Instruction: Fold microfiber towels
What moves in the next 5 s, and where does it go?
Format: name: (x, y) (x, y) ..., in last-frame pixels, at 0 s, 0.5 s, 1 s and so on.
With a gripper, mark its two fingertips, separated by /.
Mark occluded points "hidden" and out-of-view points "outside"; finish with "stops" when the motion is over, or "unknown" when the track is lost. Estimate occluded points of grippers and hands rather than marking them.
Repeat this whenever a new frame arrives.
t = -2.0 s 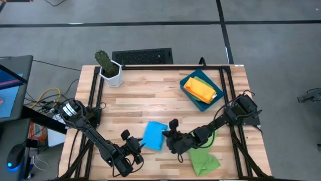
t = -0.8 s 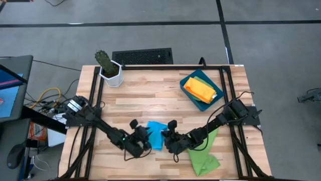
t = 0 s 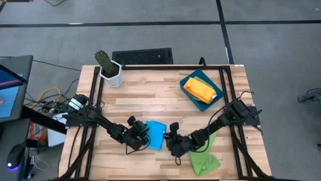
blue microfiber towel: (154, 135) (154, 135) (154, 136) (155, 136) (154, 135) (154, 135) (154, 135) (154, 135) (158, 129) (163, 124) (169, 117)
robot's left gripper: (147, 125)/(149, 128) (147, 126)/(149, 129) (148, 126)/(150, 129) (149, 126)/(151, 129) (149, 139)/(151, 142) (150, 140)/(151, 143) (149, 141)/(151, 144) (149, 141)/(151, 144) (149, 141)/(151, 144) (150, 143)/(152, 147) (145, 139)/(146, 144)
robot's right gripper: (164, 137)/(164, 134) (165, 128)/(165, 126) (157, 147)/(157, 145) (157, 146)/(157, 146) (157, 145)/(157, 145) (155, 137)/(155, 137) (154, 130)/(155, 129) (156, 128)/(157, 120) (157, 130)/(158, 125) (160, 131)/(160, 130) (171, 106)/(171, 105)

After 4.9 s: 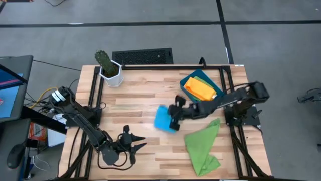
blue microfiber towel: (167, 119) (178, 106) (190, 93) (198, 86) (198, 87) (198, 87) (199, 87) (200, 87) stops
robot's right gripper: (167, 112)/(168, 112) (187, 83)/(187, 82) (201, 81)/(202, 81) (206, 84)/(207, 84) (202, 88)/(205, 88) (202, 86)/(208, 85) (196, 82)/(200, 80) (200, 83)/(203, 82) (197, 81)/(199, 80) (193, 86)/(195, 85) (197, 82)/(199, 80)

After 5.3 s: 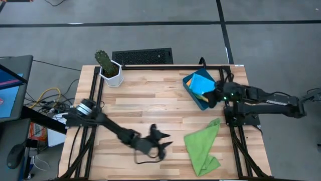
green microfiber towel: (202, 148) (202, 148) (202, 149) (199, 150) (191, 152) (185, 154) (182, 156) (182, 157) (173, 150) (161, 113) (156, 95)
robot's left gripper: (170, 136)/(172, 142) (186, 134)/(188, 140) (185, 138)/(186, 139) (181, 144)/(181, 144) (173, 153)/(173, 153) (168, 162)/(168, 162) (163, 168)/(163, 168) (161, 169)/(161, 169) (152, 155)/(152, 155) (145, 110)/(145, 110) (125, 80)/(125, 80)
robot's right gripper: (202, 95)/(204, 93) (203, 105)/(204, 103) (203, 106)/(204, 104) (203, 110)/(204, 108) (191, 123)/(191, 118) (175, 123)/(174, 116) (162, 132)/(160, 125) (163, 134)/(162, 130) (165, 122)/(164, 122) (174, 88)/(174, 87) (179, 85)/(179, 85)

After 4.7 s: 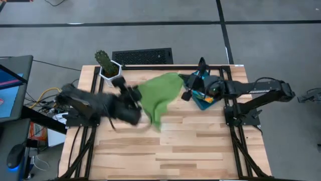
green microfiber towel: (159, 95) (154, 95) (157, 85) (159, 80) (161, 101) (162, 118) (161, 117) (162, 116) (162, 114) stops
robot's left gripper: (137, 87)/(137, 87) (126, 87)/(126, 87) (125, 63)/(125, 63) (138, 59)/(138, 59) (137, 105)/(137, 105) (137, 135)/(137, 135) (138, 119)/(138, 119) (139, 112)/(139, 112) (139, 106)/(139, 106) stops
robot's right gripper: (179, 76)/(179, 76) (180, 92)/(180, 92) (178, 70)/(178, 70) (180, 68)/(181, 68) (182, 111)/(182, 110) (183, 132)/(183, 132) (181, 116)/(181, 116) (182, 109)/(182, 109) (182, 103)/(183, 102) (182, 102)/(183, 101) (182, 101)/(184, 98)

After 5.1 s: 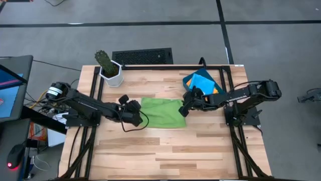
green microfiber towel: (162, 113) (162, 113) (161, 113) (161, 113) (162, 112) (163, 112) (163, 112) (163, 113) (164, 115) (166, 119) (168, 122)
robot's left gripper: (138, 105)/(140, 108) (147, 112)/(150, 119) (147, 125)/(148, 129) (145, 126)/(146, 127) (145, 127)/(145, 128) (145, 127)/(145, 128) (145, 127)/(146, 129) (145, 128)/(146, 130) (145, 129)/(146, 130) (151, 127)/(152, 129) (153, 112)/(154, 113)
robot's right gripper: (182, 101)/(184, 98) (176, 102)/(178, 97) (173, 102)/(174, 97) (171, 102)/(172, 98) (173, 102)/(173, 100) (179, 97)/(179, 96) (181, 96)/(183, 92) (180, 114)/(181, 109) (179, 125)/(179, 123) (182, 133)/(182, 132) (184, 137)/(184, 137)

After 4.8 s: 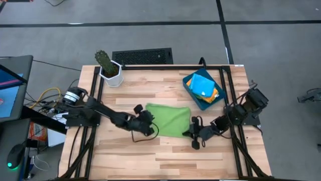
green microfiber towel: (167, 121) (169, 125) (172, 129) stops
robot's left gripper: (153, 117)/(154, 118) (154, 113)/(154, 115) (154, 117)/(155, 118) (158, 119)/(159, 121) (156, 118)/(157, 119) (154, 122)/(154, 124) (153, 139)/(153, 139) (150, 140)/(150, 140) (150, 140)/(150, 140) (150, 141)/(150, 141) (153, 135)/(153, 135)
robot's right gripper: (183, 135)/(183, 134) (186, 141)/(186, 141) (188, 144)/(188, 143) (186, 122)/(187, 121) (186, 120)/(186, 120) (187, 126)/(187, 125) (184, 137)/(184, 137) (185, 141)/(185, 140) (179, 144)/(179, 144) (181, 147)/(182, 146) (181, 144)/(181, 143)

